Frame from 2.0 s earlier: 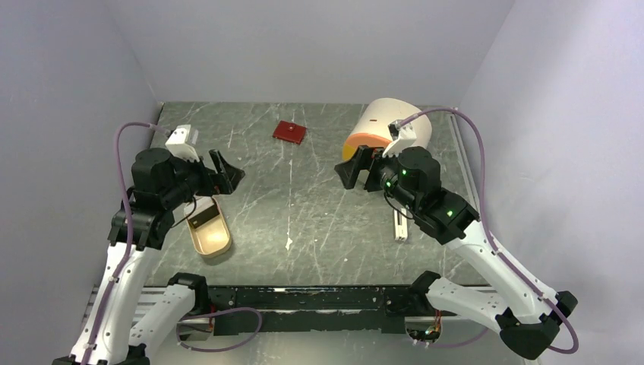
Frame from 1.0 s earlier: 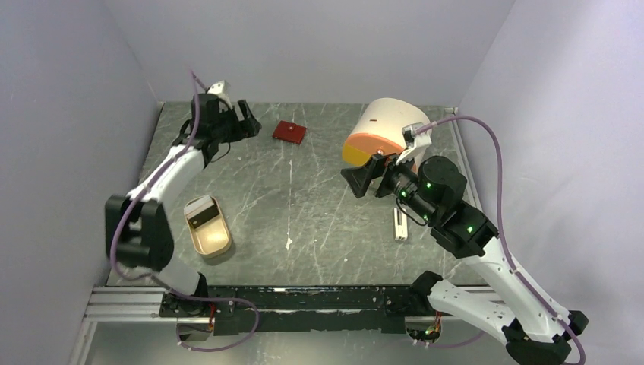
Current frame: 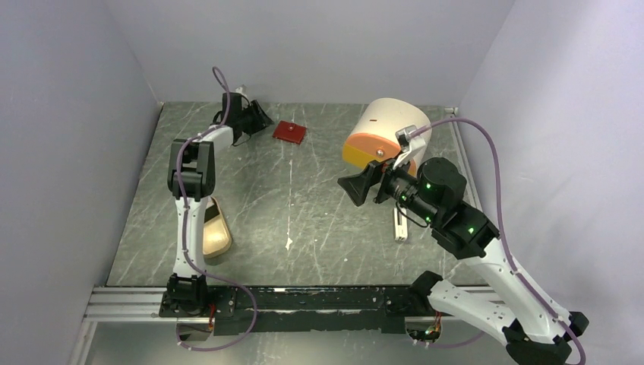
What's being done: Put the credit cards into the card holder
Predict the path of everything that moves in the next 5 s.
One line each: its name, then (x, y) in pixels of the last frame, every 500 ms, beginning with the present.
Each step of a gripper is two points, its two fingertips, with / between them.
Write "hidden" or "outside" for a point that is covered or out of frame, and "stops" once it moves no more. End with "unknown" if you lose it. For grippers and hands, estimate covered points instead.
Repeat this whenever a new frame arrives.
red card holder: (290, 132) (292, 133) (292, 135) (292, 136) (293, 135) (294, 135) (295, 136) (295, 147) (298, 178) (302, 206) (300, 218)
robot's left gripper: (267, 127)/(275, 123) (277, 130)/(282, 127) (280, 141)/(280, 141) (279, 160)/(283, 158) (282, 142)/(287, 138) (282, 141)/(287, 138) (285, 140)/(285, 140) (283, 148)/(283, 148) (284, 177)/(284, 177) (294, 210)/(294, 210) (292, 211)/(295, 210)
robot's right gripper: (340, 178)/(365, 167) (341, 178)/(367, 167) (344, 180)/(370, 170) (347, 185)/(372, 177) (350, 186)/(376, 179) (350, 186)/(377, 178) (350, 185)/(377, 178) (351, 185)/(378, 178) (351, 189)/(379, 182) (340, 207)/(362, 201) (326, 227)/(340, 222)

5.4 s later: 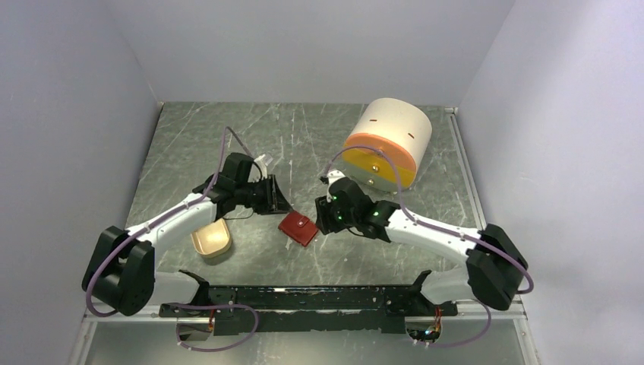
robot's left gripper: (288, 210)/(292, 209) (282, 224)/(284, 223) (282, 226)/(284, 225) (282, 225)/(285, 224) (282, 225)/(287, 223) (284, 228)/(288, 226) (291, 219)/(291, 219) (296, 226)/(296, 226) stops
robot's right gripper: (316, 225)/(327, 220) (299, 222)/(308, 217) (295, 225)/(303, 221) (302, 218)/(302, 218) (303, 223)/(303, 222) (301, 221)/(301, 221) (307, 218)/(315, 217) (303, 226)/(313, 224) (311, 228)/(314, 227) (314, 227)/(315, 227) (317, 225)/(317, 225)

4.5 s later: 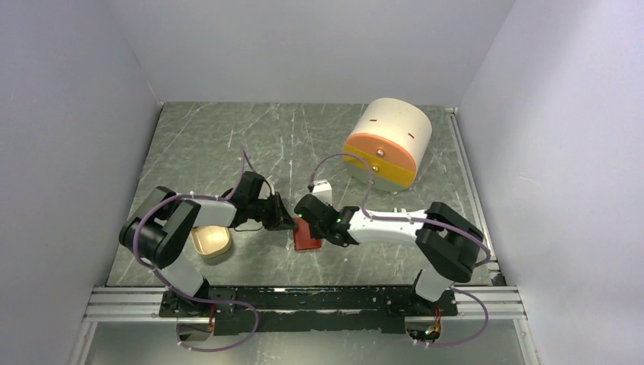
robot's left gripper: (297, 227)/(297, 227) (293, 225)/(294, 224) (276, 206)/(285, 203) (274, 219)/(285, 215) (275, 219)/(286, 215) (277, 222)/(288, 218) (282, 227)/(288, 225) (286, 224)/(290, 223) (288, 225)/(292, 223) (294, 223)/(294, 223) (295, 223)/(295, 223)
robot's right gripper: (316, 227)/(316, 227) (315, 225)/(316, 225) (302, 220)/(303, 220) (307, 214)/(307, 214) (304, 215)/(304, 215) (307, 212)/(307, 212) (313, 215)/(314, 215) (314, 220)/(332, 220) (310, 227)/(331, 225) (305, 231)/(326, 229) (303, 231)/(324, 230)

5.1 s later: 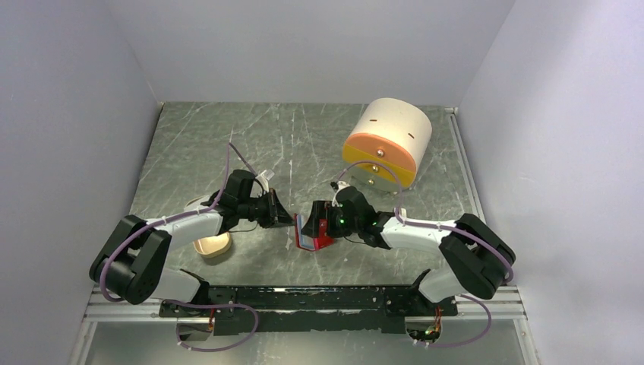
red card holder: (313, 232) (312, 232) (312, 233) (312, 233) (312, 235) (313, 235) (313, 236) (312, 239) (318, 245) (319, 245) (325, 242)
robot's left gripper: (295, 223)/(295, 223) (294, 223)/(294, 223) (291, 224)/(291, 224) (289, 225)/(290, 225) (290, 224)/(293, 223) (285, 227)/(288, 226) (279, 221)/(285, 219) (279, 227)/(287, 224) (284, 238)/(293, 233) (298, 238)/(299, 237) (311, 233)/(311, 233)
robot's right gripper: (302, 231)/(324, 230) (304, 230)/(325, 230) (312, 231)/(330, 230) (322, 231)/(328, 231) (323, 230)/(332, 230) (328, 227)/(333, 227) (328, 229)/(335, 229) (331, 232)/(332, 232) (338, 242)/(339, 242) (337, 242)/(338, 242) (320, 231)/(334, 232)

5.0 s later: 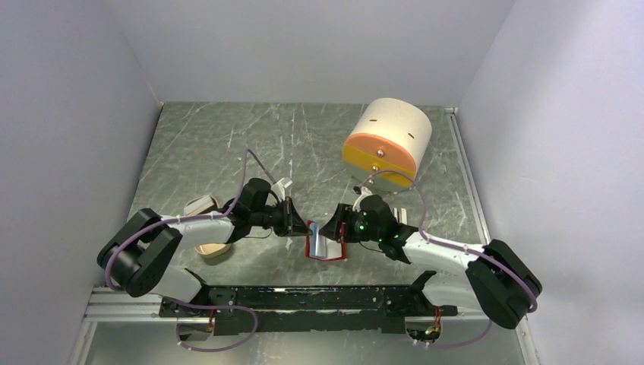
robot's left gripper: (311, 233)/(312, 233) (312, 234)/(312, 234) (308, 231)/(310, 231) (308, 231)/(308, 231) (308, 230)/(308, 230) (304, 232)/(304, 232) (299, 233)/(299, 233) stops
robot's right gripper: (320, 232)/(333, 233) (314, 235)/(330, 237) (311, 237)/(329, 239) (311, 239)/(328, 241) (307, 234)/(327, 236) (311, 236)/(330, 238) (318, 234)/(329, 235) (326, 237)/(329, 237) (334, 238)/(339, 238) stops

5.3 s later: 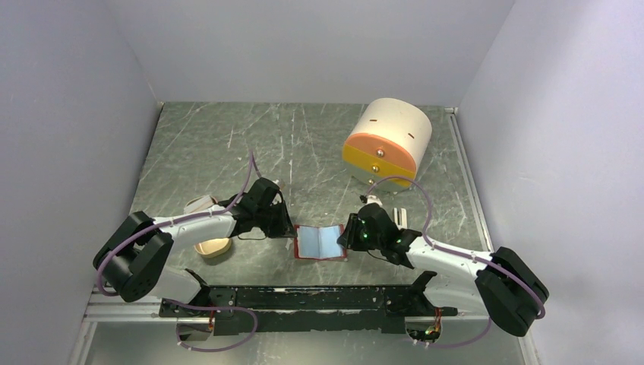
robot's left gripper: (295, 234)/(296, 234) (294, 235)/(296, 235) (294, 235)/(296, 235) (292, 231)/(296, 230) (249, 209)/(259, 203) (195, 217)/(203, 203) (191, 200)/(201, 196) (208, 187)/(217, 191) (196, 201)/(210, 212) (193, 199)/(211, 213) (188, 196)/(205, 210)

